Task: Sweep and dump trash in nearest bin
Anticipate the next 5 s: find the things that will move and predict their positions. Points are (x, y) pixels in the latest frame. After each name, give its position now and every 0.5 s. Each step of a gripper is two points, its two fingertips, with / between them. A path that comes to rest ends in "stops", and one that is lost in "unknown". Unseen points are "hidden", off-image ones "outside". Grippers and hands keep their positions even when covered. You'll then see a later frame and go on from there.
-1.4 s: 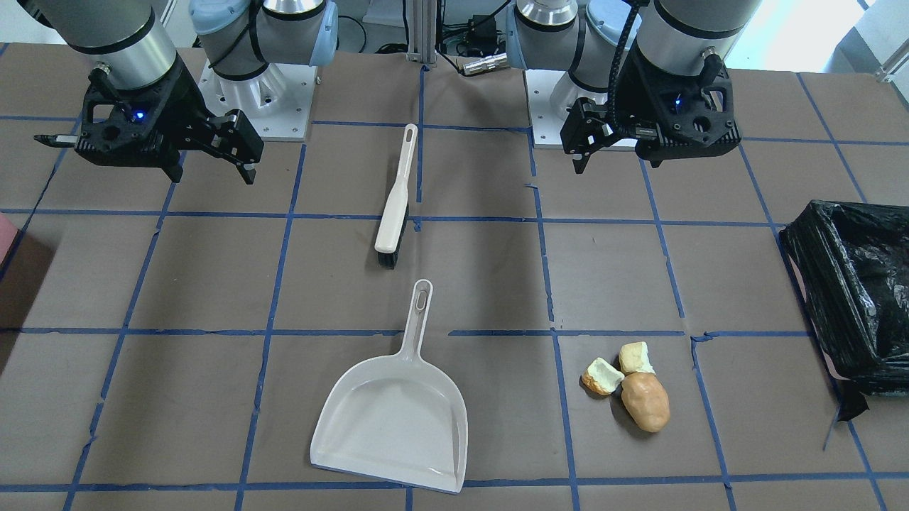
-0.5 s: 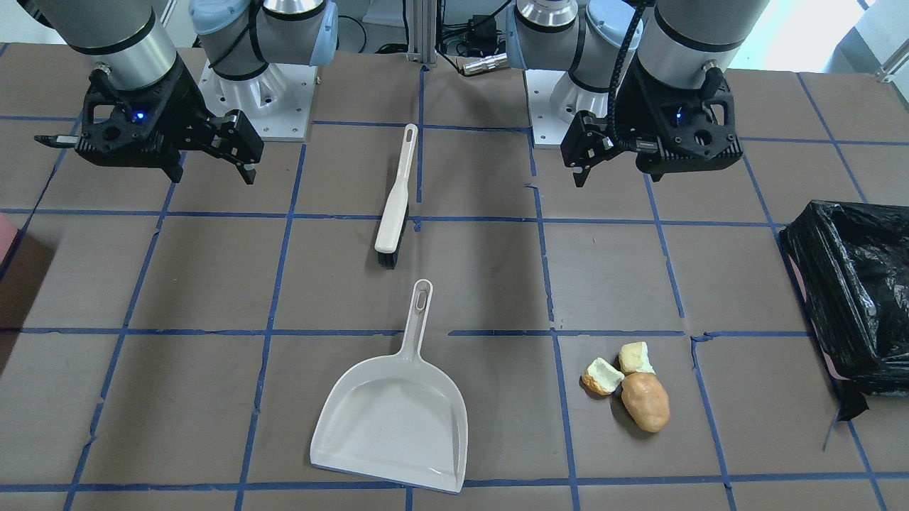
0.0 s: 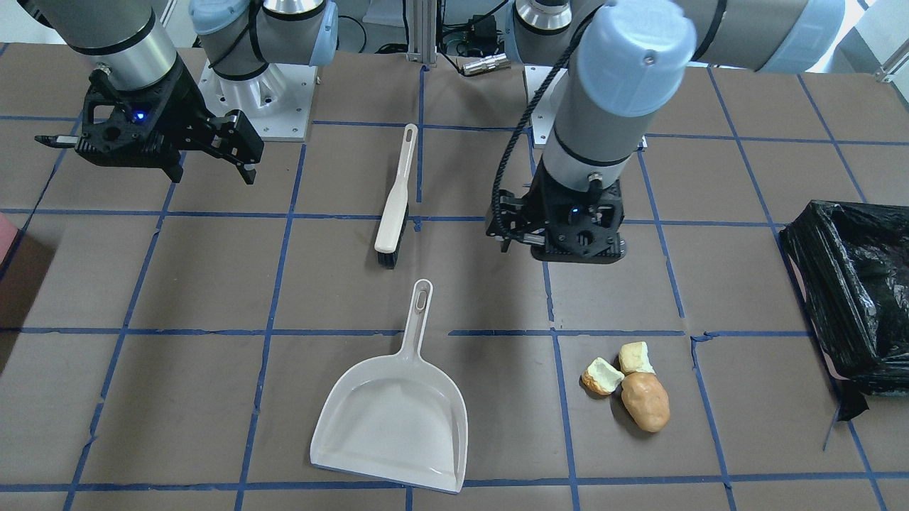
white dustpan: (392, 406) (392, 406) (392, 406) (391, 406) (389, 407) (386, 407) (405, 410) (442, 415) (510, 392) (583, 365) (633, 346)
robot's left gripper: (576, 246)/(510, 243) (491, 289)/(430, 279) (449, 309)/(394, 295) (442, 314)/(389, 300) (440, 318)/(390, 305) (434, 316)/(398, 306) (427, 316)/(409, 311) (470, 320)/(450, 315) (557, 294)/(538, 285) (653, 274)/(635, 261) (720, 269)/(703, 255)
robot's right gripper: (250, 180)/(182, 178) (250, 179)/(182, 177) (248, 180)/(181, 178) (240, 182)/(172, 178) (238, 182)/(170, 179) (239, 182)/(171, 179) (240, 181)/(172, 178) (244, 176)/(176, 173) (260, 165)/(196, 160) (311, 163)/(251, 155) (350, 163)/(295, 152)

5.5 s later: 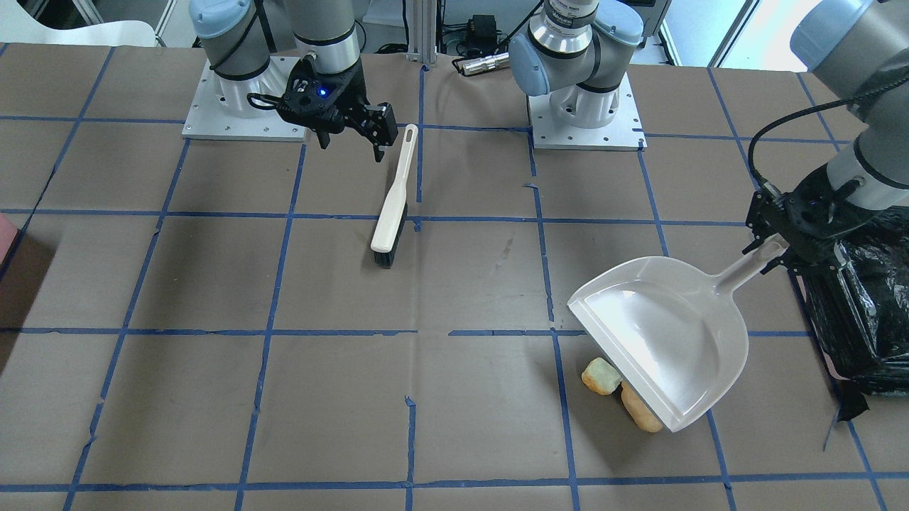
white dustpan: (670, 332) (703, 343) (732, 353) (726, 358) (719, 364) (712, 369) (703, 368) (697, 368) stops
white hand brush with black bristles: (395, 202) (395, 202) (395, 202) (395, 202) (395, 202) (395, 202) (395, 202) (395, 202) (393, 202) (391, 202) (408, 218)
robot's left gripper: (757, 269)/(742, 253) (802, 288)/(789, 271) (838, 324)/(826, 305) (829, 345)/(820, 326) (815, 350)/(807, 332) (809, 352)/(801, 334) (800, 353)/(793, 335) (794, 354)/(787, 336) stops
robot's right gripper: (377, 160)/(327, 148) (393, 158)/(347, 144) (404, 159)/(360, 147) (409, 163)/(365, 152) (416, 168)/(373, 157) (416, 169)/(374, 158) (422, 172)/(381, 160) (422, 174)/(384, 164) (422, 174)/(387, 165) (412, 172)/(400, 170) (414, 174)/(402, 172)

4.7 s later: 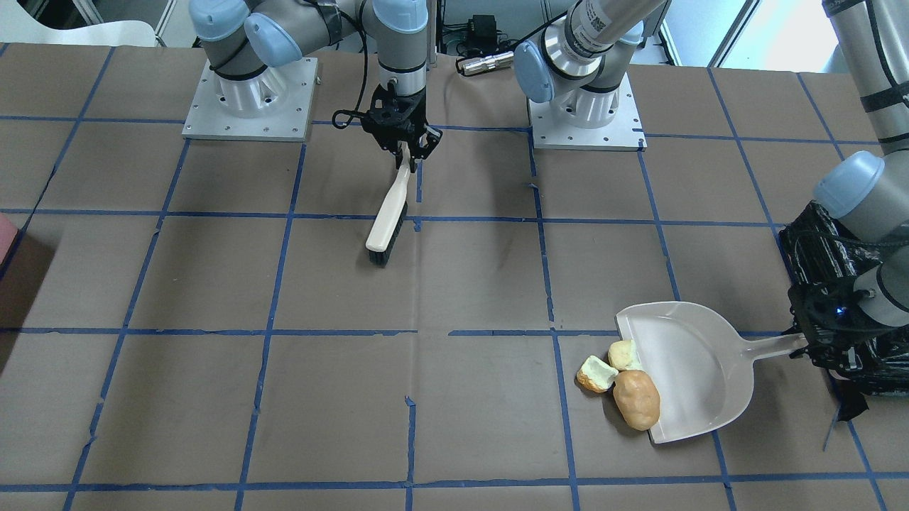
white hand brush with black bristles: (391, 202) (416, 225) (441, 248) (476, 280) (520, 320) (557, 349) (584, 352) (608, 346) (626, 339) (644, 333) (605, 325)
brown potato: (636, 399) (636, 399) (636, 399) (636, 399) (634, 398) (633, 397) (637, 398) (654, 399) (672, 399) (690, 399) (712, 394)
bread chunk with crust: (596, 375) (596, 375) (596, 375) (596, 374) (595, 374) (595, 373) (605, 368) (629, 359) (644, 354) (659, 349) (673, 345)
pale yellow bread chunk: (622, 355) (622, 355) (622, 355) (621, 355) (620, 354) (619, 353) (622, 352) (634, 345) (646, 338) (658, 331) (670, 323)
robot's right gripper: (412, 172)/(400, 169) (418, 177)/(405, 174) (443, 194)/(429, 194) (473, 232)/(458, 232) (519, 274)/(504, 275) (545, 298)/(531, 299) (569, 311)/(555, 313) (602, 301)/(588, 303) (645, 277)/(631, 279) (644, 275)/(630, 278) (609, 293)/(594, 295)

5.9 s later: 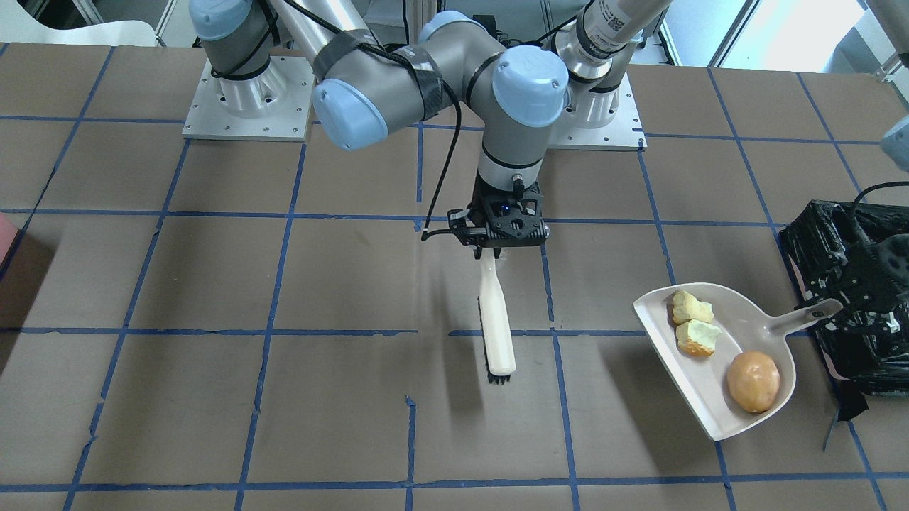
white dustpan: (724, 353) (808, 307) (866, 272) (880, 258) (895, 244) (896, 238) (894, 240) (894, 244) (895, 248) (893, 245) (890, 236)
white hand brush with black bristles: (494, 309) (439, 259) (404, 226) (408, 221) (411, 217) (416, 218) (417, 219) (414, 218) stops
brown potato: (753, 382) (842, 320) (899, 281) hidden hidden hidden hidden hidden hidden hidden hidden
bread chunk with crust: (696, 338) (785, 295) (842, 267) hidden hidden hidden hidden hidden hidden hidden hidden
pale yellow bread chunk: (690, 308) (770, 267) (821, 241) hidden hidden (905, 219) (895, 226) (877, 241) (859, 256) (851, 260) (851, 254)
robot's left gripper: (806, 327)/(795, 310) (878, 256)/(862, 241) outside outside outside outside outside outside outside outside outside
robot's right gripper: (491, 255)/(476, 256) (429, 201)/(415, 201) (410, 181)/(396, 179) (407, 183)/(394, 181) (414, 177)/(401, 176) (421, 177)/(408, 177) (425, 180)/(412, 180) (421, 180)/(409, 180) (421, 180)/(408, 180) (428, 181)/(399, 180) (435, 190)/(396, 190)

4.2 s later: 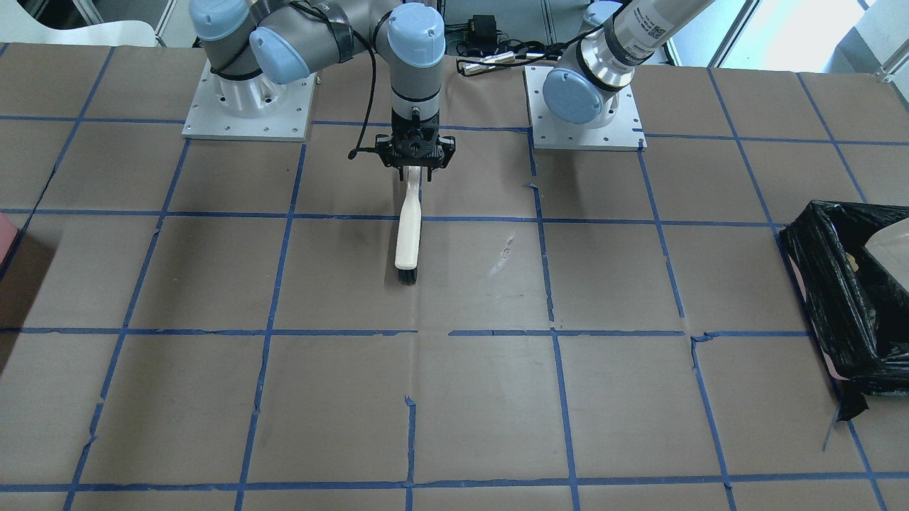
white dustpan: (895, 250) (892, 241) (885, 236) (838, 276) (790, 317) (706, 349) (618, 380) (534, 407) (473, 413) (412, 420) (395, 419)
robot's left gripper: outside outside outside outside outside/(902, 261) (802, 312)/(786, 295) (701, 326)/(684, 309) (616, 329)/(598, 315) (525, 324)/(506, 316) (457, 327)/(438, 321) (430, 327)/(412, 322)
robot's right gripper: (424, 180)/(405, 180) (430, 183)/(397, 182) (431, 203)/(384, 202) (392, 228)/(338, 223) (334, 232)/(269, 226) (265, 227)/(193, 220) (248, 227)/(175, 221) stops

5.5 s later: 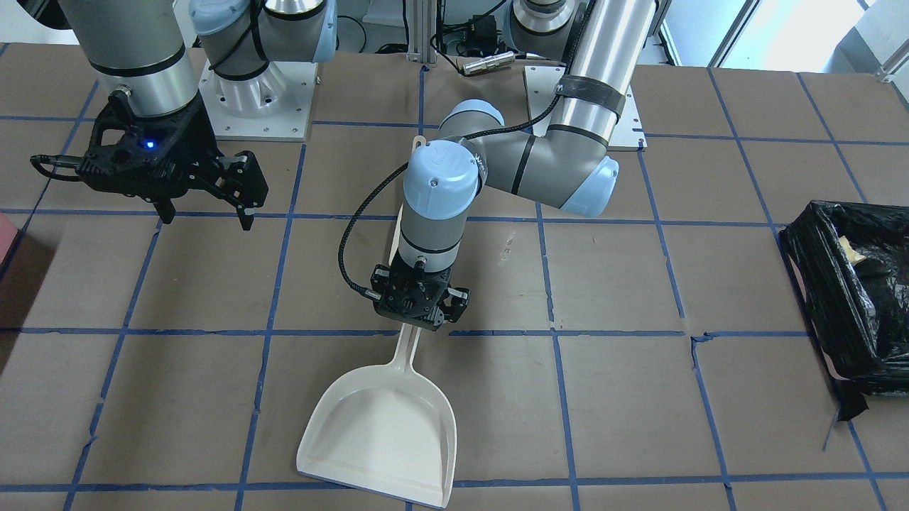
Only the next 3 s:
robot's left gripper: (429, 324)/(398, 315) (472, 309)/(416, 296) (559, 256)/(498, 251) (610, 177)/(545, 175) (647, 158)/(580, 161) (665, 154)/(596, 159) (657, 163)/(587, 164)

